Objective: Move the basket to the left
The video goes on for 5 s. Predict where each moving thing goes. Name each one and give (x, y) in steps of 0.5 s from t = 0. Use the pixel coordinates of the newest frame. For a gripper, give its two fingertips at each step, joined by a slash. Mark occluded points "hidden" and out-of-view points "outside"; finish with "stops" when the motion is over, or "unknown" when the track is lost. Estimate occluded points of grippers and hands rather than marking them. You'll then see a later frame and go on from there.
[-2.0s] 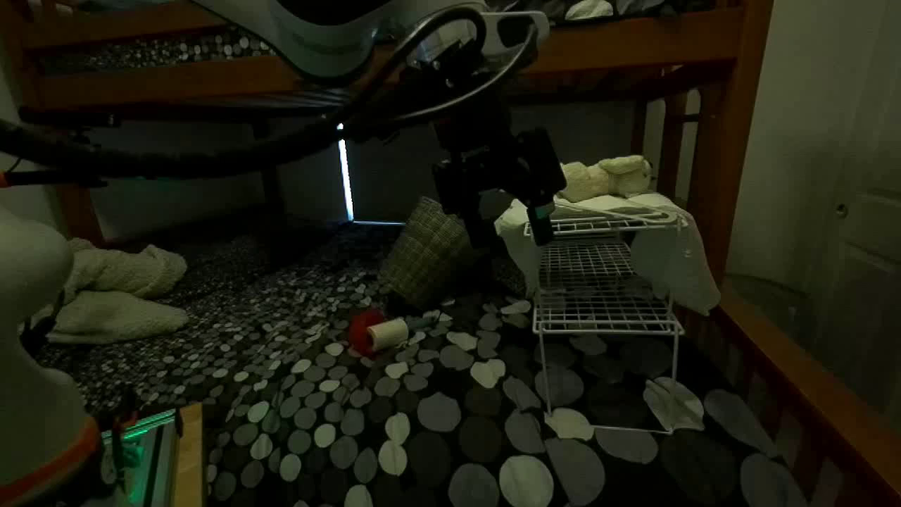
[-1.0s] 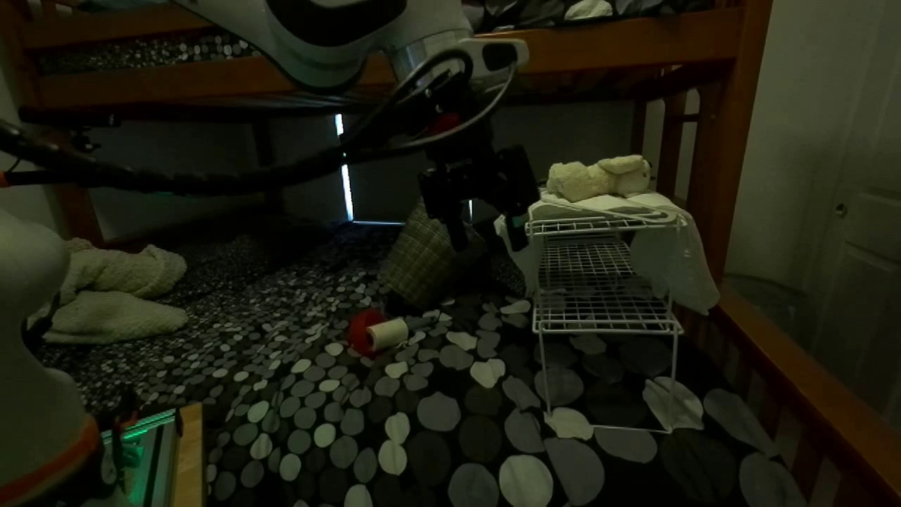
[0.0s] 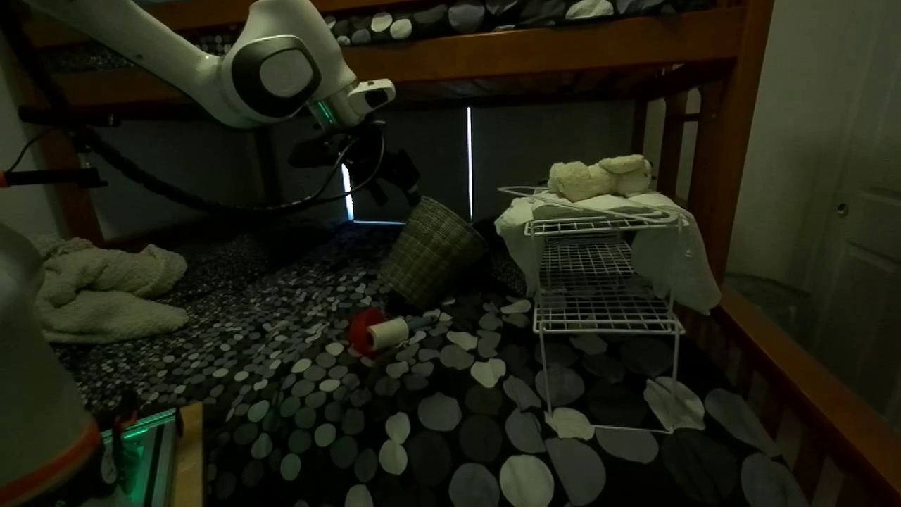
gripper: (417, 203)/(386, 203) (410, 252)/(391, 239) (431, 276)/(425, 257) (435, 275)/(434, 254) (454, 250)/(460, 227) (468, 225)/(477, 201) (459, 237)/(468, 215) (459, 237)/(466, 216) (461, 239)/(467, 217) (455, 229)/(461, 208) (441, 241)/(449, 220)

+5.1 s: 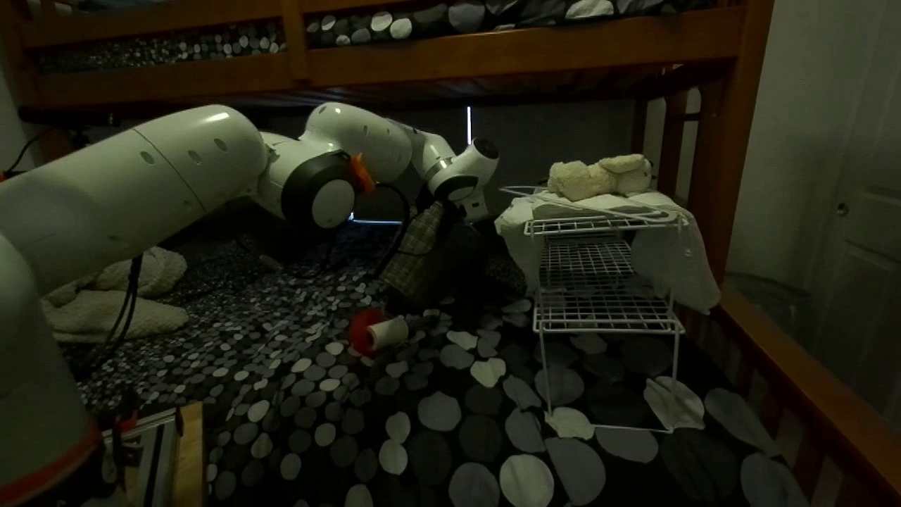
woven wicker basket: (434, 256) (418, 257) (411, 261) (412, 259) (410, 259) (408, 261) (406, 262) (409, 260) (409, 248) (406, 230) (406, 222)
gripper: (439, 240)/(447, 219) (413, 241)/(418, 224) (406, 254)/(406, 244) (421, 236)/(418, 232) (436, 231)/(440, 220) (428, 244)/(436, 230) (427, 248)/(428, 239) (428, 246)/(429, 242) (420, 229)/(420, 227) (418, 204)/(417, 201) (414, 209)/(414, 206)

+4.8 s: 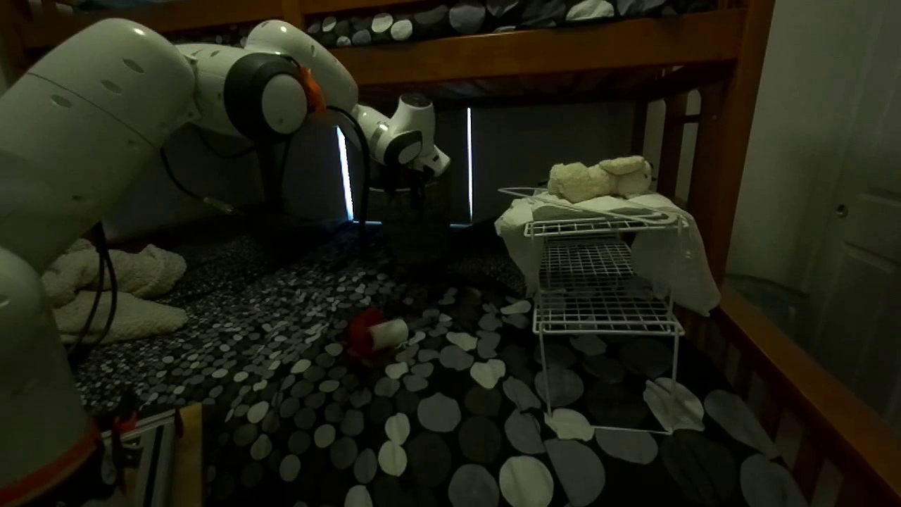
woven wicker basket: (410, 223) (400, 221) (389, 222) (362, 234) (339, 251) (312, 257) (284, 261) (257, 265) (233, 265) (211, 270) (203, 286)
gripper: (418, 205)/(417, 202) (397, 212)/(397, 209) (385, 209)/(384, 206) (368, 223)/(367, 220) (345, 239)/(344, 235) (336, 239)/(335, 235) (314, 245)/(311, 242) (296, 238)/(293, 235) (282, 242)/(278, 239) (256, 238)/(252, 235) (261, 252)/(257, 250)

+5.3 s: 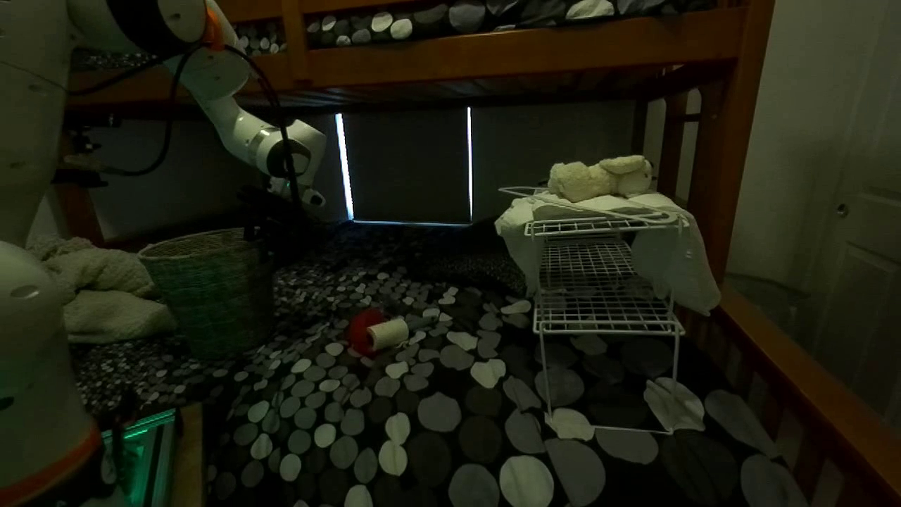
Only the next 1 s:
gripper: (266, 260)/(261, 258) (274, 264)/(264, 260) (295, 239)/(267, 228)

